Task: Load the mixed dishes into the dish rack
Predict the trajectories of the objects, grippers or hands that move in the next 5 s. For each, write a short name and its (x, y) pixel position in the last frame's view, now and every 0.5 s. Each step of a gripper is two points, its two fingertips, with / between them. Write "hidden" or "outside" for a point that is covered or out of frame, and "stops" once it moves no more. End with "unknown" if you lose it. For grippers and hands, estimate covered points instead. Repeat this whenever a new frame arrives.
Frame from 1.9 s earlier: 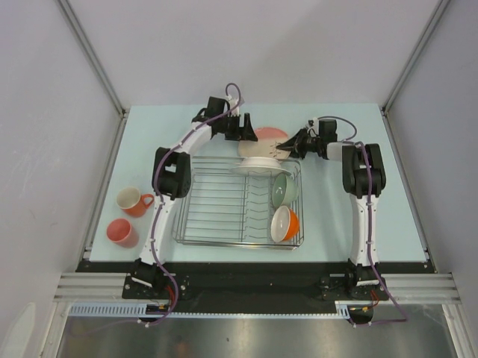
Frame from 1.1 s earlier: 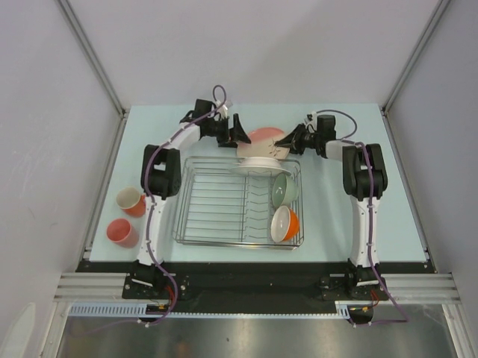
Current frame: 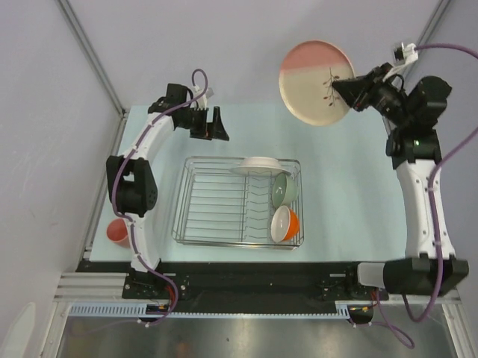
pink and cream plate: (317, 83) (277, 160) (264, 204) (261, 202) (258, 201) (257, 201) (255, 204) (256, 207) (256, 208) (256, 213) (256, 213)
robot's left gripper: (213, 139)/(229, 139) (209, 141)/(226, 142) (208, 142)/(225, 142) (208, 142)/(225, 143) (208, 143)/(225, 143) (208, 144)/(225, 145) (207, 142)/(224, 143) (206, 142)/(223, 143) (198, 142)/(217, 145) (145, 161)/(170, 171) (132, 196)/(156, 206)
robot's right gripper: (333, 81)/(336, 80) (289, 155)/(290, 151) (266, 197)/(266, 193) (262, 196)/(262, 192) (258, 195)/(259, 191) (257, 195)/(257, 191) (255, 198)/(255, 194) (260, 217)/(261, 189) (262, 204)/(268, 173) (264, 160)/(289, 144) (280, 157)/(308, 150)

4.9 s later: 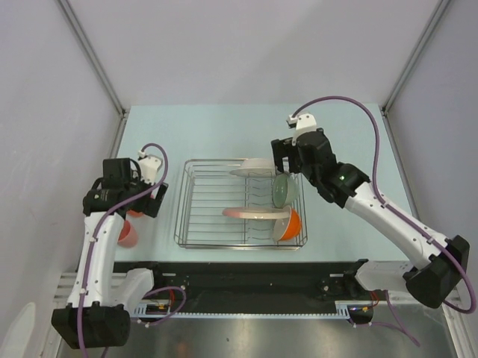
pink and cream plate: (256, 213) (256, 213) (256, 213) (256, 213) (256, 213) (256, 213) (262, 214) (267, 215) stops
orange mug: (133, 202) (133, 202) (137, 199) (144, 188) (156, 173) (165, 174) (172, 180) (182, 175) (197, 150) (210, 133) (222, 123)
wire dish rack: (242, 204) (242, 204) (242, 204) (242, 204) (242, 204) (242, 204) (248, 204) (252, 205) stops
robot's left gripper: (133, 196)/(158, 206) (132, 196)/(153, 204) (146, 202)/(148, 203) (154, 188)/(156, 188) (165, 168)/(167, 168) (174, 175)/(176, 175) (181, 179)/(183, 179) (187, 181)/(188, 182) (196, 152)/(198, 153) (213, 140)/(214, 143) (229, 133)/(230, 136)
robot's right gripper: (276, 157)/(304, 149) (290, 153)/(315, 148) (299, 152)/(323, 151) (305, 168)/(322, 169) (306, 178)/(320, 180) (304, 176)/(319, 180) (306, 172)/(320, 176) (315, 171)/(328, 177) (318, 131)/(339, 139) (278, 123)/(283, 137) (255, 117)/(246, 134)

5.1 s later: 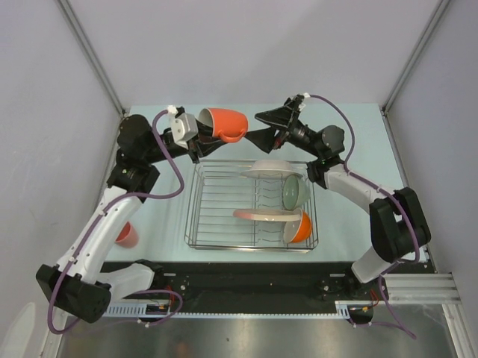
orange mug: (224, 125) (232, 130) (234, 133) (232, 135) (232, 137) (241, 132) (230, 148) (205, 180) (214, 186) (214, 194) (217, 190)
robot's left gripper: (231, 135)/(232, 138) (238, 140)/(239, 143) (240, 143)/(241, 146) (239, 144)/(240, 147) (233, 137)/(238, 150) (214, 133)/(228, 162) (162, 117)/(184, 139) (160, 155)/(177, 166) (160, 167)/(175, 176) (158, 177)/(175, 184) (157, 180)/(174, 186)
robot's right gripper: (255, 116)/(244, 133) (248, 118)/(236, 136) (234, 121)/(226, 135) (233, 122)/(224, 136) (229, 124)/(223, 141) (239, 119)/(234, 135) (218, 136)/(231, 143) (196, 176)/(216, 166) (202, 182)/(220, 170) (203, 192)/(219, 178) (206, 186)/(222, 172)

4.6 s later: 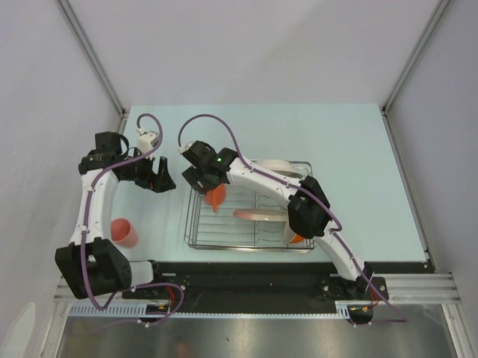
orange mug: (214, 194) (217, 189) (219, 185) (221, 182) stops
pink cup: (122, 233) (122, 233) (122, 233) (122, 233) (122, 233) (122, 233) (127, 210) (139, 183) (186, 146) (207, 130) (218, 128)
robot's left gripper: (158, 179)/(175, 185) (156, 181)/(173, 187) (134, 188)/(154, 195) (123, 205)/(143, 217) (120, 217)/(139, 230) (127, 234)/(144, 244) (132, 232)/(138, 234) (144, 179)/(144, 179) (193, 151)/(193, 151) (208, 133)/(208, 133) (217, 135)/(217, 135)
robot's right gripper: (203, 192)/(220, 178) (206, 185)/(222, 171) (206, 183)/(225, 169) (211, 178)/(231, 162) (208, 168)/(231, 153) (212, 155)/(239, 142) (217, 159)/(244, 146) (216, 151)/(245, 141) (239, 128)/(251, 137) (225, 125)/(230, 134) (215, 130)/(217, 139)

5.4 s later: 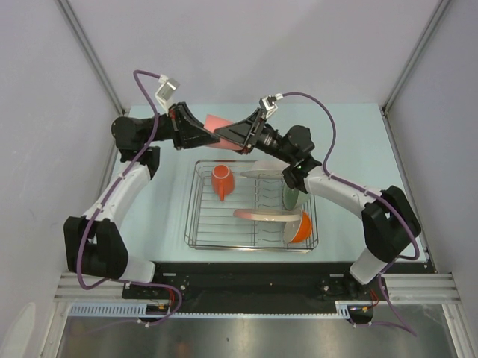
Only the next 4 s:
pink cup: (224, 133) (237, 131) (202, 180) (208, 198) (213, 215) stops
robot's left gripper: (220, 138)/(220, 138) (191, 125)/(196, 133) (168, 169)/(182, 171) (165, 170)/(181, 171) (167, 164)/(182, 166) (168, 166)/(184, 168) (170, 168)/(186, 171) (173, 170)/(189, 173) (174, 163)/(192, 167)
robot's right gripper: (214, 132)/(215, 137) (227, 132)/(234, 136) (198, 207)/(215, 193) (206, 217)/(220, 200) (212, 225)/(225, 208) (213, 228)/(225, 210) (209, 228)/(223, 206) (197, 210)/(214, 187) (229, 169)/(256, 153)

